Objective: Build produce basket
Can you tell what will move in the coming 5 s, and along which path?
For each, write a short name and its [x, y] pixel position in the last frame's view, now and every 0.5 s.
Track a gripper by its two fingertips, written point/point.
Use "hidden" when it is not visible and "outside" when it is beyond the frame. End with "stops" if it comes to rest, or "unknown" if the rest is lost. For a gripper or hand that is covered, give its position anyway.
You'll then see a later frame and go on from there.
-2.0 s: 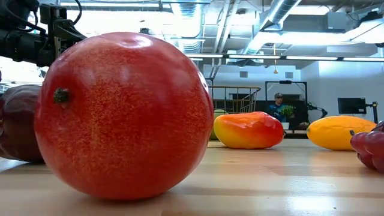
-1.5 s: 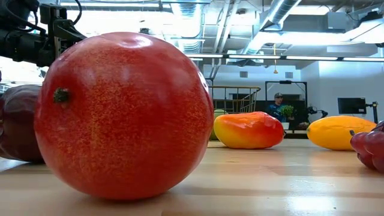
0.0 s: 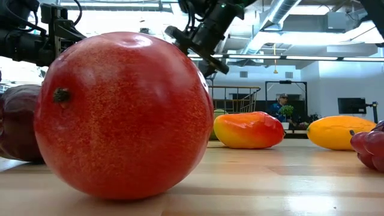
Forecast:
robot's right gripper: [172, 77]/[189, 86] [171, 91]/[181, 92] [170, 95]/[178, 94] [170, 107]/[178, 105] [169, 107]/[177, 104] [170, 113]/[178, 110] [170, 113]/[177, 110] [170, 113]/[176, 110] [170, 114]/[176, 111] [171, 121]/[178, 118] [171, 122]/[178, 118]

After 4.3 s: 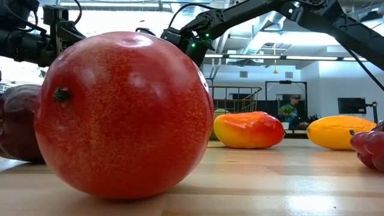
dark red apple: [31, 124] [31, 124] [31, 124] [31, 124] [31, 124] [31, 124] [33, 123] [34, 123] [33, 124] [31, 125] [49, 123]
robot's right gripper: [170, 114]/[176, 111] [171, 121]/[177, 118] [175, 120]/[182, 115] [178, 67]/[186, 70] outside/[210, 0] outside [50, 11]/[64, 35] [33, 24]/[40, 37] [37, 89]/[40, 92] [49, 115]/[50, 115] [57, 116]/[64, 118]

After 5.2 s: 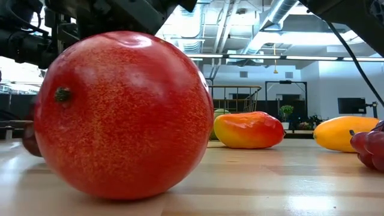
dark red apple: [61, 121] hidden hidden hidden hidden hidden hidden [169, 1] hidden hidden hidden
robot's right gripper: [76, 121]/[79, 123] [104, 135]/[101, 134] [99, 112]/[101, 116] outside outside outside outside outside/[167, 8] [170, 60]/[182, 68] [170, 78]/[182, 84] [167, 90]/[178, 96]

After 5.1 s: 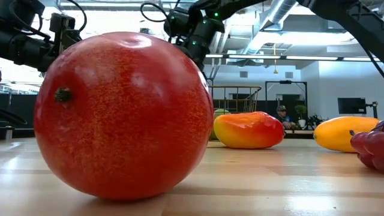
robot's right gripper: [170, 92]/[180, 98] [168, 108]/[178, 113] [171, 111]/[180, 116] [177, 114]/[185, 118] [177, 114]/[186, 119] [177, 103]/[186, 110] outside/[191, 21] outside outside [117, 1]/[89, 65] [157, 109]/[113, 119]

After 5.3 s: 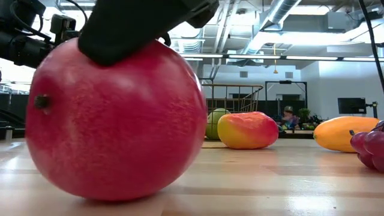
red pomegranate: [116, 117] [128, 70] hidden hidden hidden hidden hidden [202, 22] [189, 33] [176, 60] [170, 78]
robot's right gripper: [144, 112]/[118, 124] [114, 36]/[113, 73] outside outside outside outside outside [196, 5]/[197, 3] [181, 25]/[187, 30] [165, 47]/[177, 55] [160, 65]/[174, 74]

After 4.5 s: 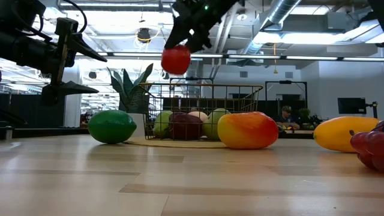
red pomegranate: [176, 60] [170, 78] [164, 99] [166, 101] [163, 105] stops
robot's right gripper: [165, 47]/[177, 55] [160, 65]/[174, 74] [153, 85]/[168, 92] [155, 87]/[171, 95] [155, 88]/[173, 96] [152, 68]/[169, 80] [120, 20]/[138, 40] [86, 58]/[110, 69] [93, 92]/[117, 94] [89, 46]/[115, 60] [91, 86]/[123, 87]

